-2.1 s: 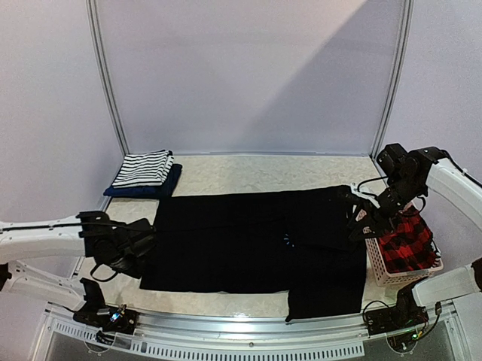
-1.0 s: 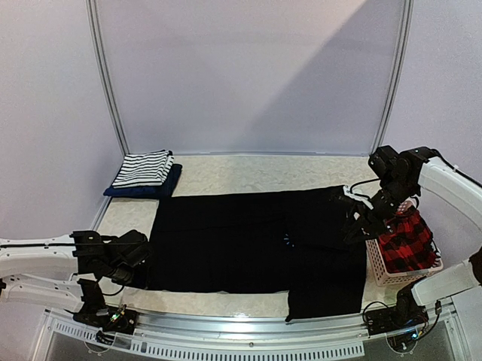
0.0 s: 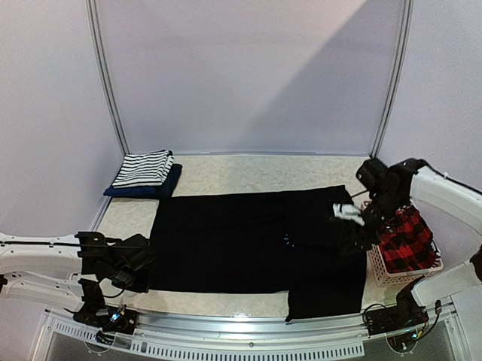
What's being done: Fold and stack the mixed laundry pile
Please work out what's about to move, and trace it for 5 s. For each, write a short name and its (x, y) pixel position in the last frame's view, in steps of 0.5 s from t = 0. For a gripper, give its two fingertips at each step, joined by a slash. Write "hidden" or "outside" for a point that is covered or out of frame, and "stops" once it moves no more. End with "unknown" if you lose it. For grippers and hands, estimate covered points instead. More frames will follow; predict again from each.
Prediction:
black t-shirt: (264, 247) (264, 247) (264, 247) (262, 245) (263, 240) (262, 232) (259, 222) (260, 221) stops
robot's left gripper: (145, 287)/(145, 287) (147, 283)/(148, 283) (146, 278)/(146, 278) (152, 265)/(152, 265) (144, 250)/(144, 250) (140, 241)/(141, 241) (136, 239)/(136, 239) (142, 233)/(142, 233) (150, 223)/(150, 223) (156, 216)/(156, 216) (156, 213)/(156, 213)
robot's right gripper: (341, 257)/(339, 246) (358, 310)/(348, 300) (356, 309)/(350, 302) (343, 281)/(343, 281) (350, 261)/(350, 261) (357, 240)/(357, 239) (358, 203)/(358, 202) (350, 195)/(350, 195) (347, 191)/(347, 191) stops

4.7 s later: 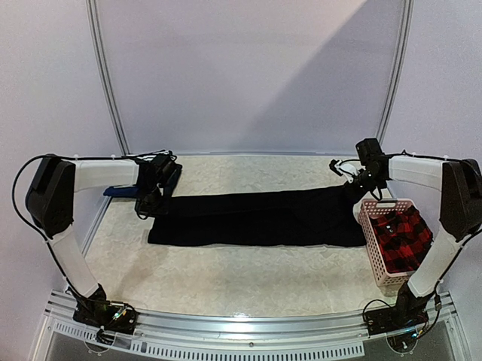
black t-shirt: (260, 218) (259, 217) (259, 217) (259, 217) (259, 217) (259, 217) (259, 217) (259, 217) (255, 221) (247, 235) (247, 238)
robot's left gripper: (156, 216)/(156, 216) (154, 211)/(154, 211) (153, 211)/(153, 211) (148, 201)/(156, 202) (162, 238)/(172, 242) (160, 234)/(169, 238) (144, 234)/(154, 234) (150, 242)/(153, 242) (144, 244)/(144, 244) (127, 251)/(127, 251) (152, 211)/(159, 212)
robot's right gripper: (346, 194)/(346, 193) (344, 190)/(345, 190) (342, 192)/(342, 192) (341, 192)/(350, 186) (350, 236)/(354, 226) (352, 240)/(354, 229) (350, 247)/(352, 233) (351, 252)/(353, 238) (351, 240)/(351, 239) (349, 264)/(349, 260) (342, 242)/(341, 228)

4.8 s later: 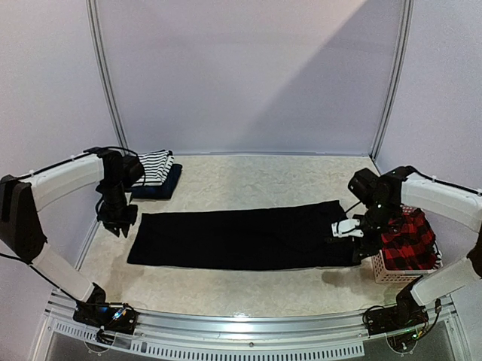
robot's left gripper: (120, 236)/(127, 236) (191, 208)/(198, 210) (224, 225)/(231, 227) (225, 226)/(232, 229) (248, 239)/(253, 243) (286, 241)/(290, 251) (306, 237)/(307, 248) (304, 239)/(305, 244) (299, 229)/(299, 229) (305, 215)/(308, 223) (307, 236)/(309, 246)
robot's right gripper: (354, 261)/(351, 245) (331, 230)/(335, 220) (325, 236)/(330, 230) (323, 220)/(324, 219) (309, 197)/(314, 196) (329, 201)/(334, 198) (334, 208)/(340, 205) (334, 210)/(340, 207) (334, 213)/(340, 210) (335, 215)/(341, 212) (339, 213)/(345, 210)

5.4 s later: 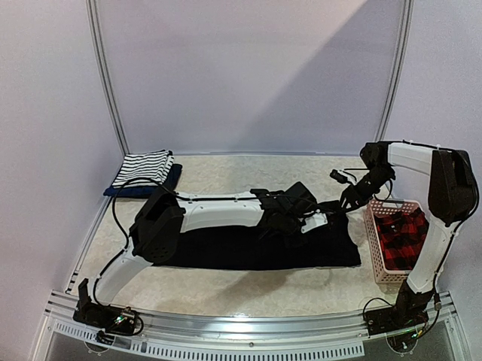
black t-shirt: (247, 238) (247, 238) (247, 237) (248, 237) (248, 237) (249, 237) (249, 237) (246, 228) (242, 217) stops
robot's left gripper: (304, 234)/(306, 243) (305, 231)/(305, 231) (268, 187)/(274, 190) (261, 203)/(267, 205) (231, 238)/(234, 239) (219, 243)/(223, 244) (211, 252)/(215, 260) (193, 232)/(198, 239) (174, 224)/(188, 244) (168, 252)/(182, 268) (172, 264)/(177, 269)
robot's right gripper: (338, 213)/(344, 210) (338, 217)/(344, 215) (338, 218)/(344, 216) (322, 221)/(326, 219) (291, 223)/(296, 219) (309, 174)/(317, 170) (324, 205)/(333, 198) (321, 232)/(327, 226) (303, 181)/(310, 171) (316, 169)/(327, 157) (323, 191)/(334, 179)

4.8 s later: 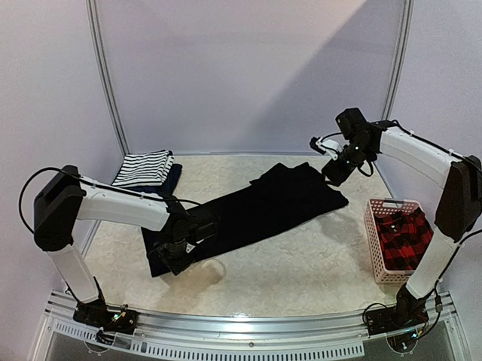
black t-shirt: (242, 217) (250, 221) (260, 232) (259, 247) (253, 249) (253, 249) (253, 249) (262, 239) stops
robot's left gripper: (168, 260)/(178, 271) (198, 276)/(198, 276) (252, 312)/(252, 312) (278, 296)/(281, 305) (282, 275)/(286, 290) (248, 195)/(260, 202) (249, 195)/(259, 197) (244, 204)/(254, 205) (249, 208)/(259, 217) (215, 261)/(217, 279) (194, 288)/(206, 290)
robot's right gripper: (323, 181)/(334, 169) (320, 202)/(331, 192) (312, 198)/(323, 189) (289, 186)/(297, 173) (276, 177)/(287, 161) (290, 162)/(301, 158) (289, 189)/(299, 189) (299, 179)/(304, 179) (300, 173)/(312, 169) (315, 226)/(319, 210) (305, 311)/(294, 294)

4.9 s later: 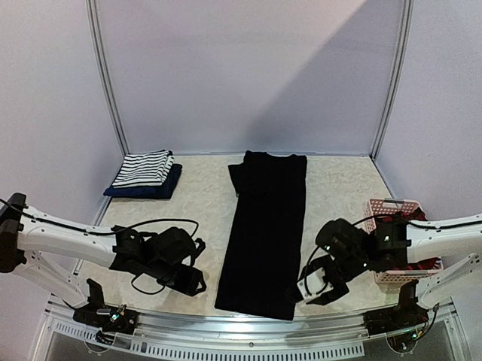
black t-shirt: (264, 236) (264, 236) (264, 236) (266, 235) (266, 229) (268, 216) (268, 208) (269, 203) stops
robot's left gripper: (194, 284)/(206, 289) (207, 293)/(220, 292) (218, 299)/(230, 298) (224, 302)/(230, 302) (227, 298)/(228, 298) (232, 270)/(233, 270) (238, 228)/(239, 228) (242, 203)/(242, 203) (246, 195)/(246, 195) (232, 190)/(241, 192) (233, 222)/(233, 233)
robot's right gripper: (307, 303)/(298, 284) (295, 319)/(284, 307) (290, 314)/(288, 311) (292, 312)/(292, 312) (296, 302)/(295, 302) (307, 271)/(307, 270) (309, 223)/(309, 223) (303, 200)/(303, 199) (304, 193)/(304, 193) (305, 191)/(309, 179) (303, 232)/(304, 220)

